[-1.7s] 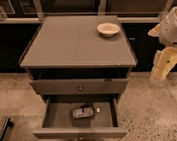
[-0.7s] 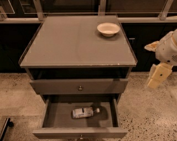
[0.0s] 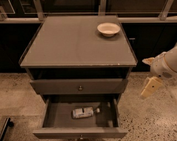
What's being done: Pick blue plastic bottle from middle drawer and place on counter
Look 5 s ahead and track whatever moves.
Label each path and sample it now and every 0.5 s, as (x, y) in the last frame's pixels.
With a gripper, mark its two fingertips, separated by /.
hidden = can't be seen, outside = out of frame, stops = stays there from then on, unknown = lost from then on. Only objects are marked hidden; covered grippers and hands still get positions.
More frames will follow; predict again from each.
robot gripper with yellow fingers: (142, 98)/(143, 61) (141, 99)/(143, 63) (134, 106)/(137, 73) (118, 117)/(127, 86) (113, 121)/(124, 91) (111, 123)/(124, 95) (105, 126)/(117, 101) (100, 128)/(111, 104) (99, 128)/(110, 104) (97, 126)/(108, 103) (92, 124)/(103, 101)

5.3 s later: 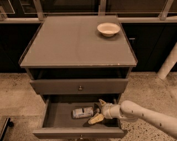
blue plastic bottle: (85, 113) (85, 113) (85, 113) (85, 112) (84, 112) (82, 111) (82, 111) (83, 111) (85, 111) (89, 109) (90, 107)
robot gripper with yellow fingers: (89, 123)/(100, 100) (84, 123)/(94, 100) (81, 123)/(90, 100) (80, 122)/(88, 100) (79, 120)/(87, 102) (80, 116)/(85, 106) (80, 116)/(85, 106) (82, 116)/(85, 106) (84, 117)/(87, 105) (89, 116)/(91, 103) (90, 114)/(92, 101)

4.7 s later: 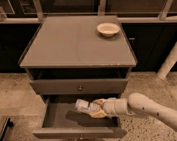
blue plastic bottle: (91, 108) (90, 107) (87, 105) (84, 100) (83, 97) (84, 92) (86, 78) (87, 69) (89, 64) (93, 57) (97, 49)
robot gripper with yellow fingers: (90, 115)/(93, 102) (90, 114)/(92, 101) (87, 112)/(89, 97) (87, 108)/(86, 91) (87, 105)/(86, 88) (88, 100)/(86, 82) (90, 86)/(88, 68) (91, 76)/(88, 59) (93, 71)/(90, 54) (97, 64)/(94, 47) (100, 56)/(98, 40)

